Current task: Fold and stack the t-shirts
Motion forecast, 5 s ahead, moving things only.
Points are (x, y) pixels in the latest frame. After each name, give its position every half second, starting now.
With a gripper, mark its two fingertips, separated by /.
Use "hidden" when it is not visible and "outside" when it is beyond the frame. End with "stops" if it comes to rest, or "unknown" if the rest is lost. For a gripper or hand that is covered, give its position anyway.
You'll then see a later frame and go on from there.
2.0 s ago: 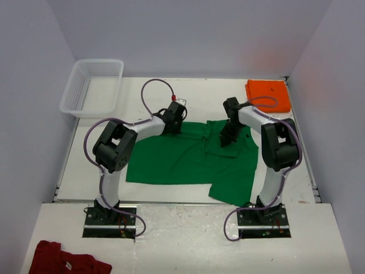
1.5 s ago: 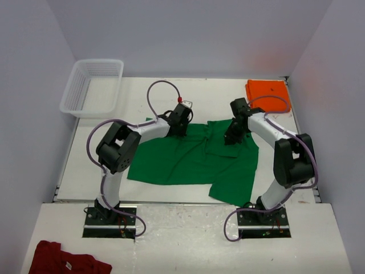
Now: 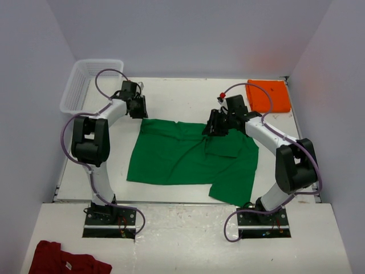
robot's left gripper: (144, 117)/(148, 117) (145, 121)/(146, 121) (144, 119)/(144, 119) (139, 120)/(139, 120) (135, 120)/(135, 120) (127, 121)/(128, 121) (135, 112)/(136, 112) (146, 121)/(146, 121) stops
robot's right gripper: (203, 133)/(207, 134) (203, 133)/(207, 134) (185, 135)/(185, 135) (181, 131)/(181, 131) (182, 136)/(182, 136) (184, 140)/(184, 140) (184, 141)/(185, 141) (185, 141)/(185, 141) (171, 132)/(175, 132) (154, 130)/(154, 130) (151, 131)/(151, 131)

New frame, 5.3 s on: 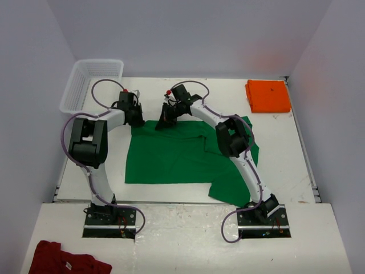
robot's left gripper: (144, 123)/(144, 123) (144, 120)/(144, 120) (143, 118)/(143, 118) (138, 115)/(142, 115) (134, 129)/(140, 127) (130, 131)/(134, 130) (130, 131)/(132, 130) (131, 130)/(133, 130) (133, 129)/(133, 129) (132, 122)/(132, 122) (130, 135)/(130, 135)
robot's right gripper: (156, 129)/(156, 129) (168, 132)/(168, 132) (175, 136)/(175, 136) (175, 127)/(175, 127) (189, 129)/(189, 129) stops

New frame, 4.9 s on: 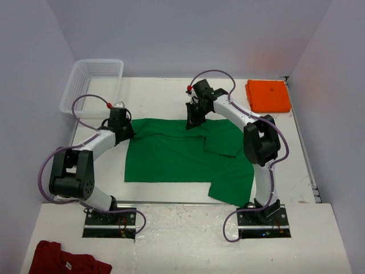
robot's left gripper: (132, 134)/(132, 134) (129, 138)/(129, 138) (123, 138)/(126, 137) (132, 122)/(132, 122) (137, 121)/(137, 121) (135, 119)/(135, 119) (131, 118)/(131, 118) (131, 118)/(131, 118) (122, 100)/(127, 98) (153, 136)/(153, 136) (156, 146)/(156, 146)
robot's right gripper: (187, 129)/(187, 129) (187, 130)/(187, 130) (188, 130)/(188, 130) (205, 125)/(205, 125) (221, 116)/(221, 116) (231, 127)/(231, 127) (236, 126)/(236, 126) (238, 125)/(238, 125) (235, 99)/(243, 100) (215, 153)/(215, 153) (224, 184)/(232, 185)

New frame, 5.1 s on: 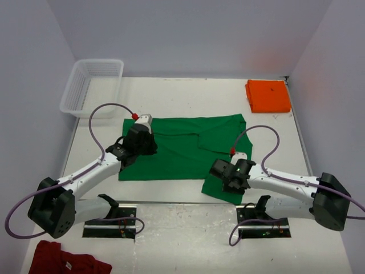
robot's left gripper: (157, 146)/(157, 146) (165, 151)/(165, 151) (166, 153)/(166, 153) (165, 158)/(165, 158) (166, 156)/(166, 156) (166, 155)/(166, 155) (166, 157)/(166, 157) (166, 158)/(166, 158) (165, 160)/(165, 160) stops
robot's right gripper: (228, 189)/(236, 191) (235, 200)/(238, 202) (232, 199)/(237, 202) (234, 200)/(244, 206) (233, 199)/(242, 206) (231, 198)/(238, 203) (227, 197)/(234, 202) (223, 193)/(230, 198) (210, 177)/(217, 180) (213, 171)/(220, 174) (216, 184)/(224, 187)

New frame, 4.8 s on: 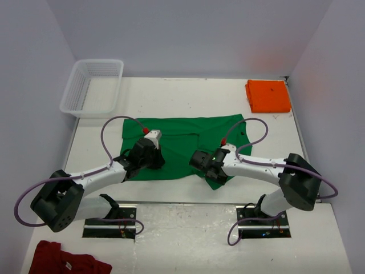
robot's left gripper: (165, 161)/(165, 161) (164, 162)/(164, 162) (164, 162)/(164, 162) (164, 163)/(164, 163) (159, 164)/(159, 164) (149, 161)/(151, 161) (129, 171)/(133, 169) (121, 179)/(124, 176) (117, 179)/(121, 177) (119, 176)/(120, 175) (121, 174)/(121, 174)
robot's right gripper: (213, 176)/(221, 179) (215, 186)/(222, 189) (213, 185)/(217, 187) (213, 185)/(213, 185) (219, 182)/(219, 182) (222, 171)/(222, 171) (217, 171)/(217, 171) stops

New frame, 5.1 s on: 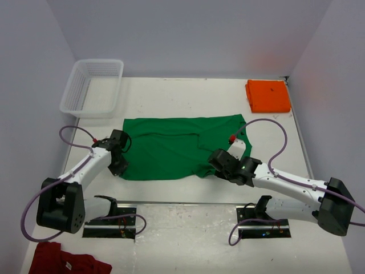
robot's left gripper: (121, 173)/(121, 173) (121, 169)/(121, 169) (119, 158)/(119, 158) (117, 162)/(121, 160) (122, 175)/(126, 172) (122, 179)/(127, 175) (121, 181)/(127, 178) (122, 181)/(127, 178) (126, 179)/(127, 178) (127, 177)/(127, 177) (125, 169)/(125, 169)
robot's right gripper: (219, 170)/(219, 170) (227, 153)/(227, 153) (241, 145)/(241, 145) (241, 142)/(241, 142) (238, 144)/(238, 144) (238, 144)/(238, 144) (239, 143)/(239, 143) (239, 142)/(239, 142) (240, 143)/(240, 143) (241, 144)/(241, 144) (244, 139)/(244, 139)

